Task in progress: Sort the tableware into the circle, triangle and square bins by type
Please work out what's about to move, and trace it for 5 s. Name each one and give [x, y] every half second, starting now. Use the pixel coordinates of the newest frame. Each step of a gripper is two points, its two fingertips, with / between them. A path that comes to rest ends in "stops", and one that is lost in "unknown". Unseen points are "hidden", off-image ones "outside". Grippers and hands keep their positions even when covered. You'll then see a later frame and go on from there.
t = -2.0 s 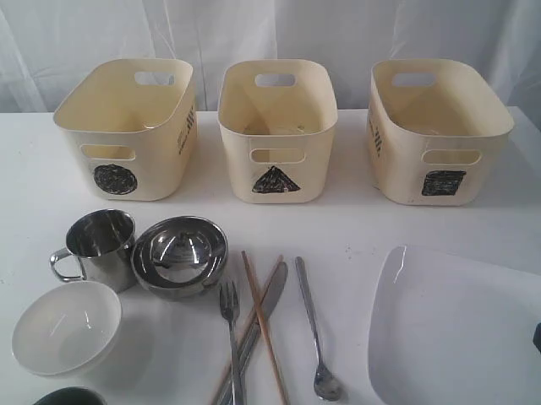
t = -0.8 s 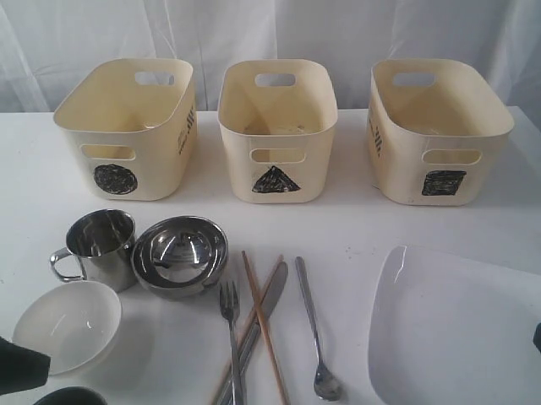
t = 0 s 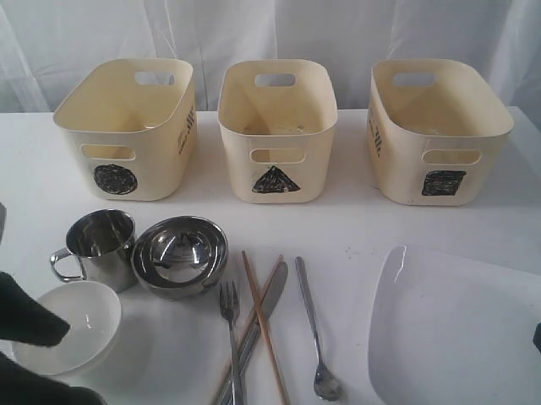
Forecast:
steel mug: [70, 401] [70, 401] [70, 401] [68, 401] [64, 384] [90, 283] [116, 183] [143, 114] stops
robot's left gripper: [59, 336]/[76, 394] [50, 376]/outside [48, 382]/outside [55, 403]/outside [66, 371]/[69, 379] outside [101, 57]/[107, 61] [91, 39]/[131, 62] [112, 23]/[114, 23] [44, 184]/[47, 185] [72, 207]/[111, 212]

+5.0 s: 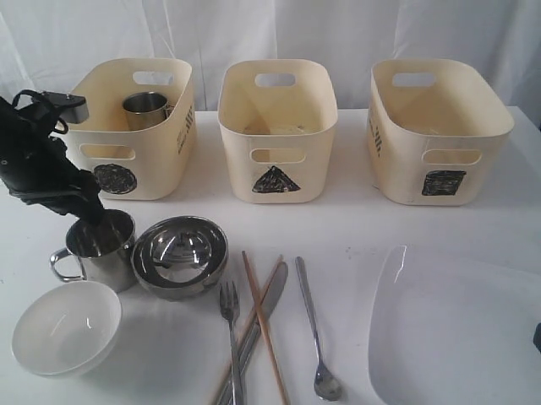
steel mug: [100, 251] [98, 251] [85, 235] [93, 176] [101, 116] [97, 89] [91, 70] [126, 93] [114, 132] stops
robot's left gripper: [72, 207]/[111, 212] [81, 234]/[100, 238] [76, 217]/[81, 219] [29, 56]/[36, 58] [65, 29]/[71, 31] [74, 45]/[112, 65] [84, 59]/[91, 61] [104, 68]/[120, 72] [65, 62]/[130, 78] [47, 142]/[51, 143] [33, 260]/[37, 261]

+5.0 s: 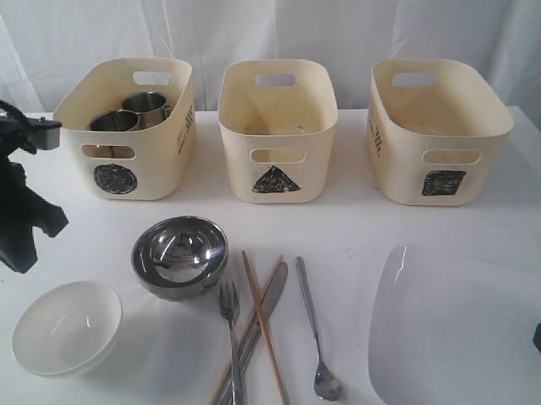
white bowl: [67, 329] [67, 329] [67, 329] [61, 340] [69, 68] [127, 69] [145, 84] [145, 97] [150, 104] stops
robot's left gripper: [33, 260]/[37, 261] [25, 276]/[72, 287] [30, 317]/[69, 330] [38, 317]/[44, 319] [36, 26]/[43, 29] [116, 35]/[122, 38] [120, 35]/[143, 54] [108, 41]/[150, 69] [103, 80]/[106, 80] [49, 164]/[53, 164] [47, 151]/[51, 151]

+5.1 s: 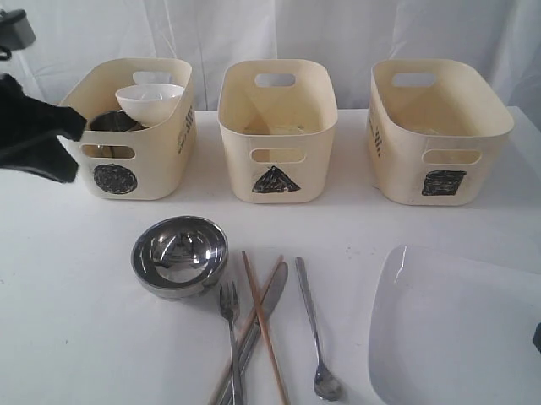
white bowl: [150, 103] [150, 102] [150, 102] [150, 102] [150, 102] [151, 101] [152, 99] [157, 94] stops
steel bowl: [180, 256] [180, 256] [180, 256] [178, 257] [173, 254] [151, 179] [128, 104] [123, 90] [110, 101] stops
robot's left gripper: [76, 167]/[80, 166] [129, 247]/[133, 247] [115, 244]/[164, 238] [136, 263]/[160, 258] [144, 249]/[153, 247] [35, 11]/[46, 11] [85, 38]/[94, 40] [86, 56]/[109, 65] [60, 31]/[108, 45] [47, 50]/[50, 51] outside

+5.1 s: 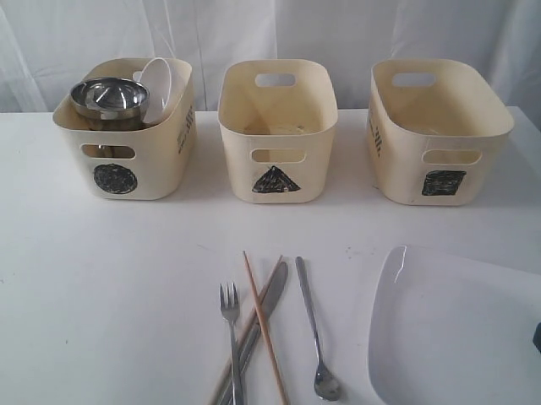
robot's right gripper: [539, 332]/[539, 332] [539, 332]/[539, 332] [539, 332]/[539, 332] [539, 332]/[539, 332] [539, 332]/[539, 332] [539, 332]/[539, 332] [539, 332]/[539, 332] outside outside [413, 84]/[413, 84] [363, 238]/[364, 238]

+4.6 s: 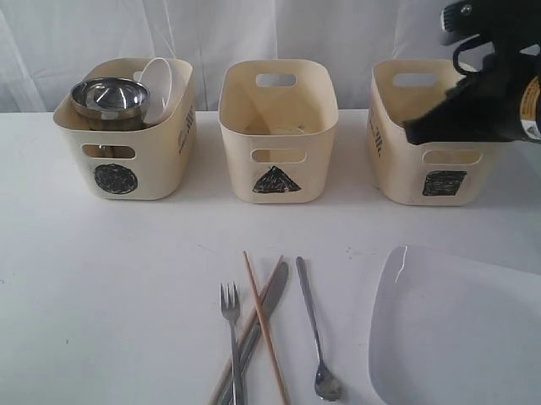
wooden chopstick: [265, 329] [265, 329] [265, 329] [265, 329] [266, 329] [246, 278] [232, 180] [259, 54] [268, 101] [272, 135] [272, 135]
steel fork: [233, 342] [233, 342] [233, 342] [233, 342] [233, 342] [221, 348] [209, 354] stops
robot's right gripper: [448, 98]/[448, 98] [329, 265]/[329, 265] [230, 296]/[230, 296] [223, 325]/[248, 309] [250, 364]/[282, 344] [260, 356]/[267, 352] [191, 142]/[197, 140] [240, 59]/[245, 58] [261, 78]/[288, 74] [301, 85]/[305, 85] [203, 257]/[203, 256]

